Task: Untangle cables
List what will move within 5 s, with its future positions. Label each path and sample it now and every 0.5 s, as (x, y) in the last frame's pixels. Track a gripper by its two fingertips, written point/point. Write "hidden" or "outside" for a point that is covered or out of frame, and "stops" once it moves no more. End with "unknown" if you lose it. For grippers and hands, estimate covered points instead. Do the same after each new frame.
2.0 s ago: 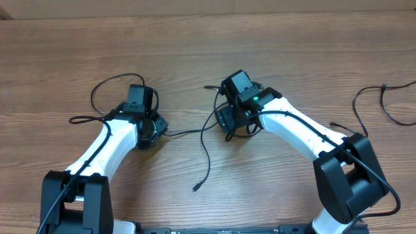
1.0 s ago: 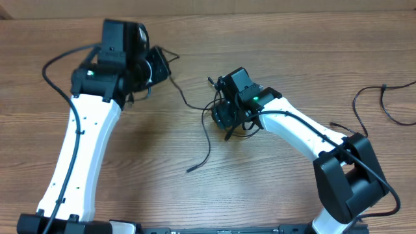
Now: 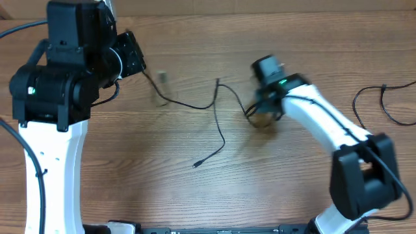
black cable with silver USB plug: (169, 94) (162, 85) (146, 92) (109, 98) (125, 92) (137, 106) (145, 107) stops
dark cable with black plugs: (229, 117) (284, 87) (304, 102) (319, 120) (330, 121) (329, 110) stops
robot's left gripper: (135, 52)/(135, 52) (95, 58)/(95, 58) (67, 66)/(67, 66) (57, 67)/(57, 67) (103, 57)/(103, 57) (130, 72)/(130, 72) (135, 73)/(136, 72) stops
robot's right gripper: (274, 102)/(274, 102) outside outside outside outside (396, 69)/outside (306, 65)/(332, 78) (238, 94)/(267, 95) (227, 104)/(247, 110) (233, 103)/(251, 111) (241, 112)/(243, 113)

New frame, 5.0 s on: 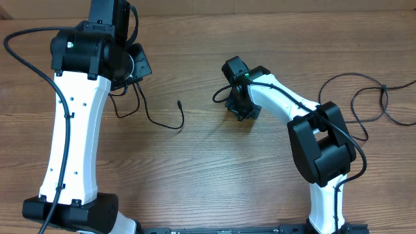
black cable with silver USB plug: (145, 109) (145, 109) (146, 109) (169, 95) (239, 114) (263, 124) (274, 129) (278, 127) (307, 103) (366, 83) (380, 93)
dark cable with black plugs: (328, 107) (337, 106) (356, 104) (363, 104) (365, 104) stops
robot's left gripper: (135, 74)/(136, 74) (136, 74)/(136, 74) (137, 73)/(137, 73) (165, 59)/(165, 59) (249, 71)/(251, 73) (184, 66)/(198, 67) (160, 67)/(175, 66) stops
robot's right gripper: (241, 112)/(243, 113) (251, 118)/(251, 118) (356, 89)/(356, 89) (395, 88)/(408, 110) (354, 73)/(375, 93) (305, 90)/(336, 103) (281, 126)/(312, 136) (289, 141)/(295, 143) (323, 85)/(323, 85) outside outside

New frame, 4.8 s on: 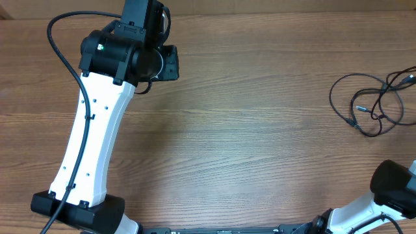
black cable with silver USB plug: (387, 94) (368, 92) (370, 96) stops
robot's left gripper: (159, 69)/(175, 68) (159, 69)/(174, 68) (156, 67)/(179, 65) (127, 80)/(161, 74) (89, 105)/(126, 90) (103, 154)/(139, 142) (93, 156)/(130, 144) (87, 166)/(125, 154) (91, 178)/(128, 165) stops
robot's right gripper: outside outside (393, 35)/outside (292, 50)/(325, 55) (273, 69)/(306, 73) (278, 113)/(312, 117) (293, 108)/(328, 113) (313, 122)/(353, 126) (313, 126)/(352, 130) (319, 121)/(361, 125) (325, 119)/(365, 119)

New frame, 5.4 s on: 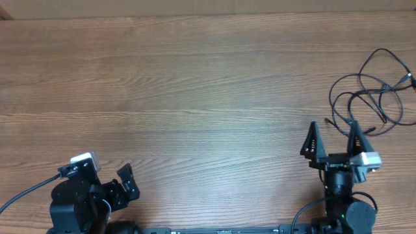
robot's left gripper: (91, 179)/(129, 166) (91, 179)/(129, 166) (91, 179)/(129, 166) (91, 179)/(129, 166) (90, 177)/(128, 165) (102, 157)/(136, 149) (102, 130)/(139, 130) (112, 136)/(148, 138) stops
robot's right gripper: (315, 123)/(352, 122) (291, 134)/(327, 128) stops

